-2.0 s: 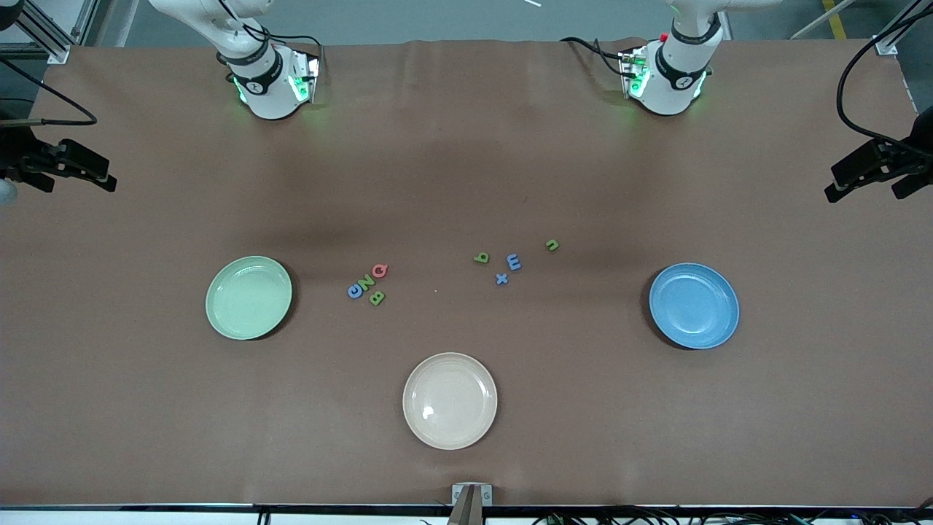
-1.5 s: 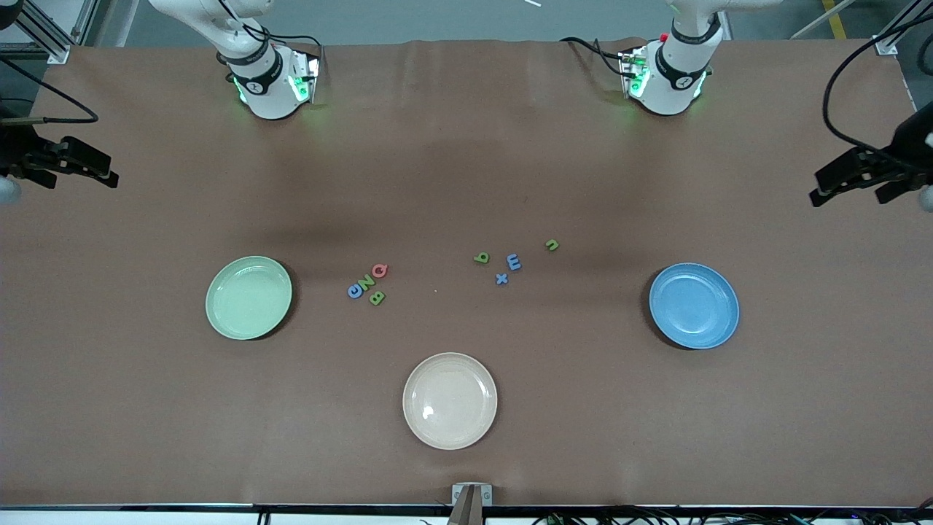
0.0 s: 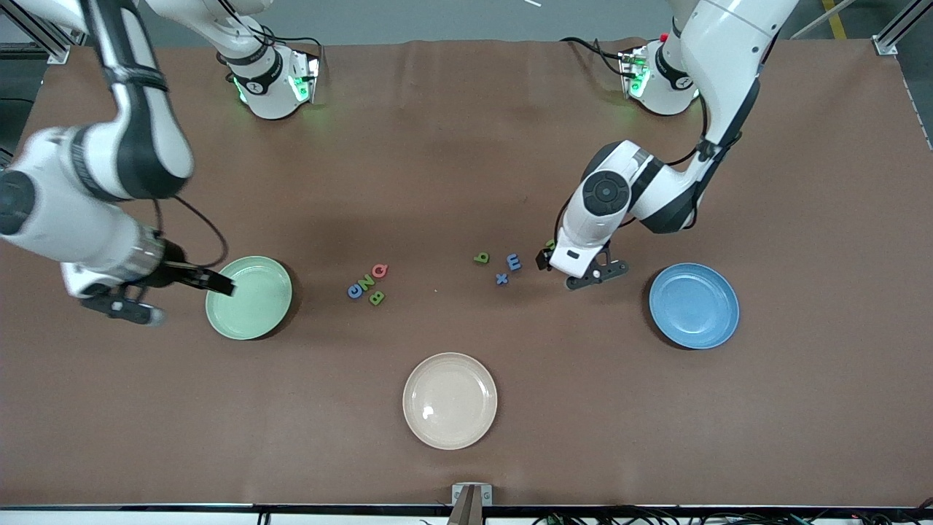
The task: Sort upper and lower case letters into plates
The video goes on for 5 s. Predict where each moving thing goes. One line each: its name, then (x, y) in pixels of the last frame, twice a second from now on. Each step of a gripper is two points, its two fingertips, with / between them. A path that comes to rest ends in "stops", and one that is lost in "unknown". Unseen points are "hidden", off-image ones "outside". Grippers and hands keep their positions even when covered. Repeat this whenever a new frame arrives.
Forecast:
robot's left gripper: (549, 268)/(585, 256) (540, 256)/(575, 246) (541, 246)/(574, 238) (536, 249)/(564, 243) (537, 248)/(561, 243) (540, 247)/(559, 243) (542, 248)/(558, 244) (544, 248)/(555, 246) (553, 261)/(565, 258) (611, 281)/(623, 280) (677, 292)/(690, 291)
robot's right gripper: (186, 278)/(227, 289) (279, 293)/(315, 307) (315, 291)/(341, 315) (325, 280)/(347, 305) (337, 282)/(358, 306) (340, 284)/(358, 305) (349, 282)/(367, 302) (354, 288)/(363, 298) (326, 291)/(336, 300) (248, 290)/(260, 296) (250, 280)/(262, 285)

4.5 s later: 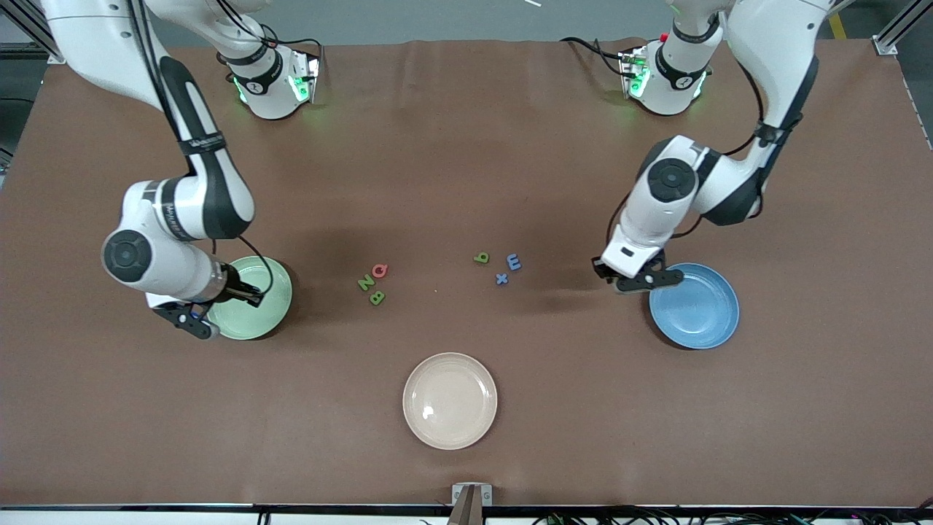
robot's left gripper: (608, 281)/(621, 279) (675, 292)/(688, 291) (703, 289)/(716, 290) (707, 290)/(720, 290) (705, 293)/(718, 294) (707, 298)/(722, 299) (679, 297)/(719, 297) (597, 283)/(637, 278) (524, 275)/(560, 263) (503, 274)/(537, 260) (501, 266)/(531, 254)
robot's right gripper: (250, 290)/(262, 297) (250, 280)/(261, 286) (251, 275)/(263, 281) (249, 275)/(260, 280) (249, 274)/(261, 279) (239, 270)/(269, 284) (277, 273)/(310, 289) (323, 273)/(352, 293) (338, 273)/(365, 293) (347, 269)/(373, 289) (355, 276)/(367, 285)

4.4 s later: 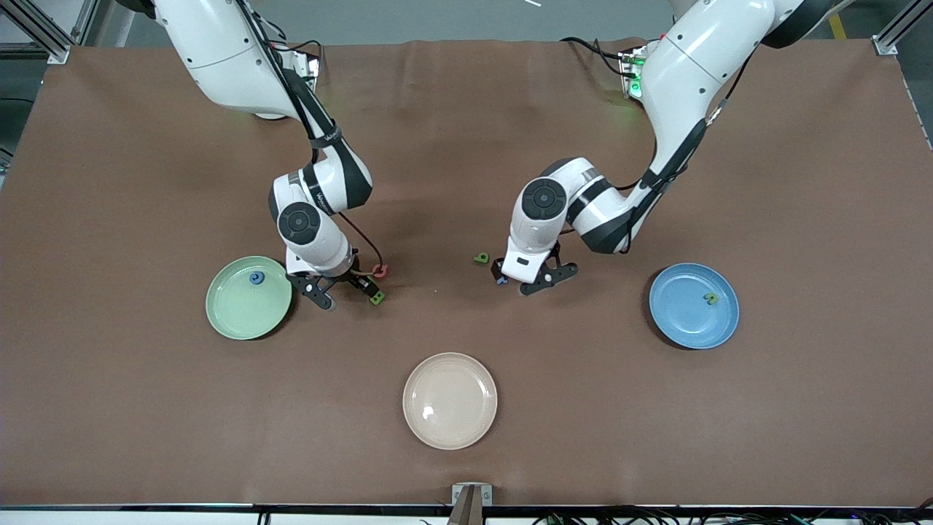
robot's left gripper: (504, 276)/(538, 261) (500, 269)/(532, 256) (506, 263)/(528, 254) (510, 264)/(522, 260) (515, 269)/(525, 266) (548, 292)/(559, 288) (598, 299)/(610, 296) (647, 295)/(659, 293) (676, 286)/(688, 284) (700, 285)/(711, 284) (695, 286)/(706, 286)
robot's right gripper: (345, 270)/(371, 290) (354, 274)/(369, 286) (350, 277)/(360, 285) (270, 287)/(283, 293) (256, 291)/(268, 296) (265, 288)/(277, 293) (258, 284)/(282, 294) (278, 276)/(311, 295) (338, 269)/(368, 289) (361, 262)/(390, 281) (363, 262)/(389, 279)

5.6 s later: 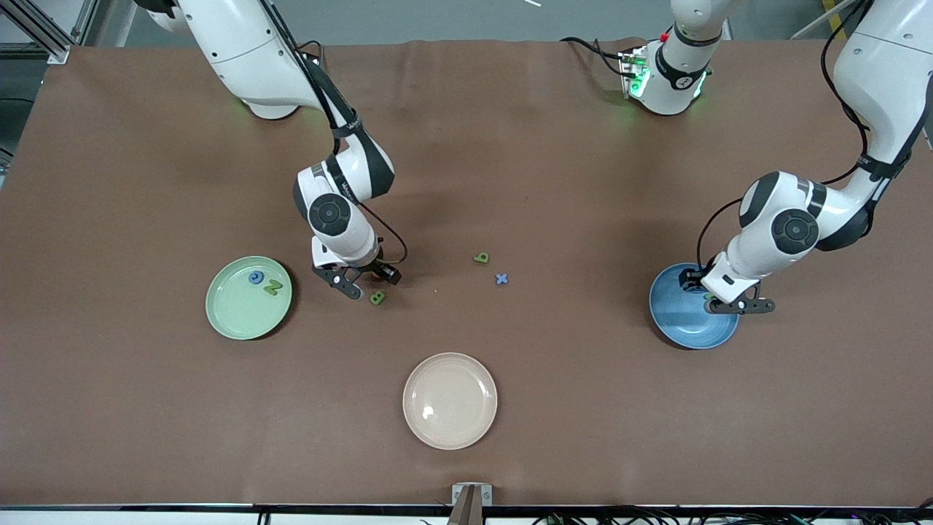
robot's left gripper: (687, 288)/(714, 288) (652, 299)/(691, 296) (562, 287)/(600, 278) (509, 279)/(546, 269) (491, 279)/(526, 270) (484, 277)/(515, 270) (488, 279)/(508, 275) (491, 281)/(508, 277) (497, 285)/(508, 282) (523, 299)/(534, 296) (607, 303)/(619, 300)
robot's right gripper: (368, 262)/(392, 277) (376, 265)/(388, 273) (352, 271)/(363, 278) (268, 288)/(281, 293) (224, 295)/(237, 298) (229, 299)/(242, 302) (227, 298)/(246, 302) (229, 289)/(265, 299) (312, 284)/(345, 301) (358, 283)/(387, 303) (371, 285)/(394, 301)

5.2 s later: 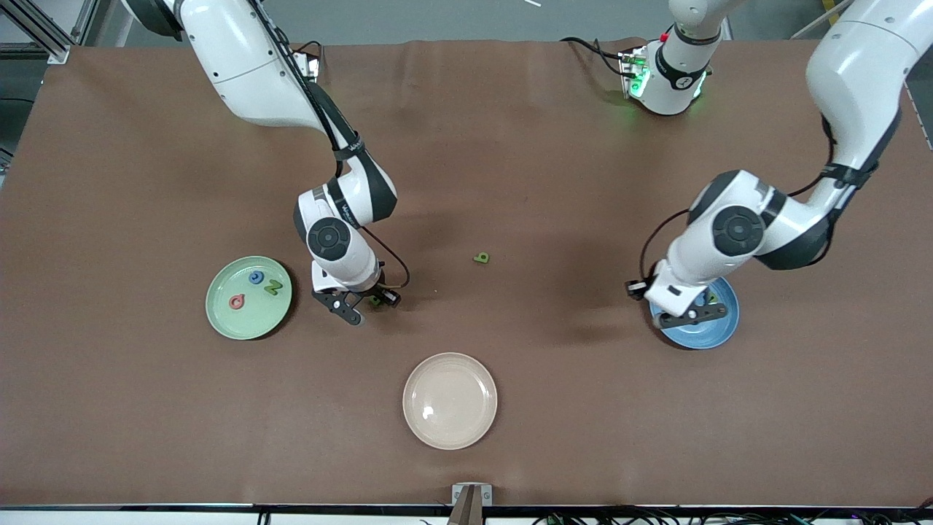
green letter B: (376, 298) (372, 299) hidden hidden hidden hidden hidden (254, 309) stops
robot's left gripper: (636, 297)/(648, 295) (668, 290)/(679, 289) (673, 287)/(684, 286) (673, 289)/(684, 289) (669, 291)/(693, 290) (632, 287)/(672, 285) (539, 267)/(577, 258) (491, 267)/(526, 253) (469, 267)/(503, 254) (465, 260)/(494, 250) (470, 259)/(489, 253)
robot's right gripper: (373, 288)/(392, 301) (372, 294)/(380, 299) (303, 297)/(312, 302) (244, 304)/(254, 307) (245, 307)/(254, 310) (248, 306)/(258, 309) (248, 303)/(260, 307) (228, 297)/(263, 306) (186, 298)/(228, 302) (174, 296)/(217, 301) (170, 297)/(214, 301)

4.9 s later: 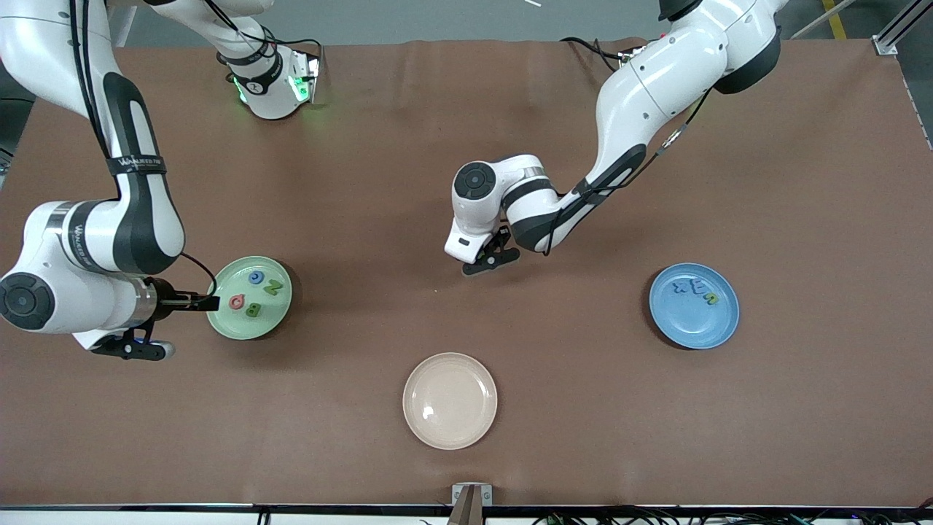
robot's left gripper: (470, 259)/(489, 252) (471, 260)/(490, 255) (474, 262)/(488, 257) (479, 269)/(493, 264) (519, 307)/(535, 301) (623, 308)/(638, 303) (683, 304)/(699, 301) (689, 309)/(705, 306) (688, 311)/(704, 308) (676, 316)/(714, 310) (681, 317)/(719, 312)
robot's right gripper: (173, 297)/(216, 301) (141, 287)/(185, 292) (111, 276)/(160, 280) (90, 274)/(142, 279) (83, 274)/(136, 279) (87, 264)/(139, 269) (78, 259)/(131, 264) (77, 256)/(130, 261) (64, 235)/(118, 241) (63, 230)/(117, 235) (49, 218)/(105, 223)

